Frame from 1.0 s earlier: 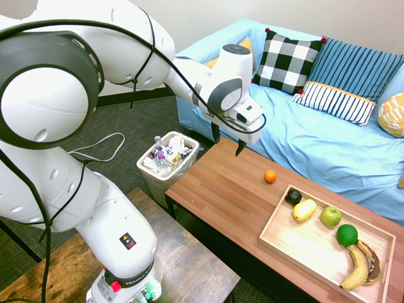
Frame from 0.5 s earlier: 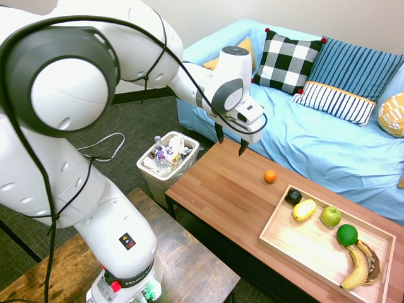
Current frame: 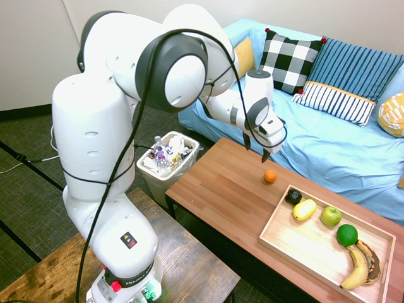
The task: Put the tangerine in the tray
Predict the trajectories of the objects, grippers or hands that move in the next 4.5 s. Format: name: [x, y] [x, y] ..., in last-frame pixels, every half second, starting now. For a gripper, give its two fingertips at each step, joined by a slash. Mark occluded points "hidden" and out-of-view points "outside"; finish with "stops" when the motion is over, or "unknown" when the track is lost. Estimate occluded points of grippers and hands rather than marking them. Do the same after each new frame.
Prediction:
orange tangerine: [270, 176] [270, 176] [270, 176] [270, 176] [273, 178] [292, 191] [311, 205] [320, 217] [311, 227] [303, 235]
gripper: [263, 159]/[249, 147] [272, 170]/[260, 158] [276, 176]/[265, 164] [277, 181]/[266, 170] [276, 181]/[267, 171] [278, 174]/[272, 168] [307, 174]/[300, 167] [326, 227]/[320, 218] [310, 238]/[305, 229] [306, 238]/[302, 229]

